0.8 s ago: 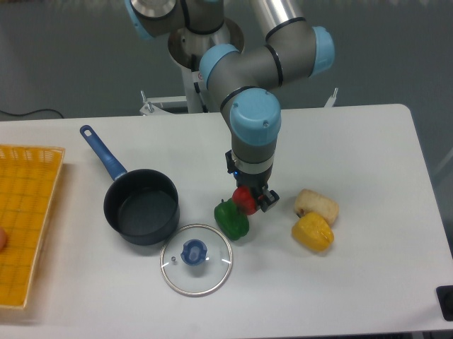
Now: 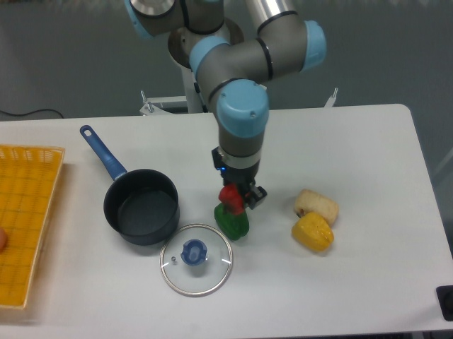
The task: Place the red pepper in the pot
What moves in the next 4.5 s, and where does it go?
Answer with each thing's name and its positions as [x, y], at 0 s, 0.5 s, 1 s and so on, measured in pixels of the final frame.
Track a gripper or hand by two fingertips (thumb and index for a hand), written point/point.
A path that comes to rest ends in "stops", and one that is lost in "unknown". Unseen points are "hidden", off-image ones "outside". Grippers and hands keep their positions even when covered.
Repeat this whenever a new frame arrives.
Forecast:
red pepper: [233, 198] [189, 198] [143, 198] [139, 201] [140, 201] [140, 202] [141, 203] [148, 206] [155, 210] [159, 212]
glass lid with blue knob: [196, 259] [196, 259] [196, 259] [196, 259] [196, 259] [196, 259] [196, 259] [233, 243] [271, 227] [292, 218]
yellow pepper: [313, 232] [313, 232] [313, 232] [313, 232] [313, 232] [313, 232] [313, 232] [324, 222] [336, 213] [342, 208]
bread roll: [316, 206] [316, 206] [316, 206] [316, 206] [316, 206] [316, 206] [316, 206] [321, 195] [325, 184] [327, 178]
human hand: outside outside outside outside outside outside [175, 268]/[184, 240] [216, 247]/[227, 223] [256, 226]/[270, 206] [279, 215]/[294, 197]
gripper: [243, 203]/[231, 189] [200, 202]/[187, 189] [152, 201]/[140, 188] [146, 205]/[134, 193] [147, 206]/[136, 193] [144, 209]/[133, 197] [144, 211]/[133, 198] [147, 214]/[129, 194] [145, 218]/[124, 194] [141, 223]/[119, 198]

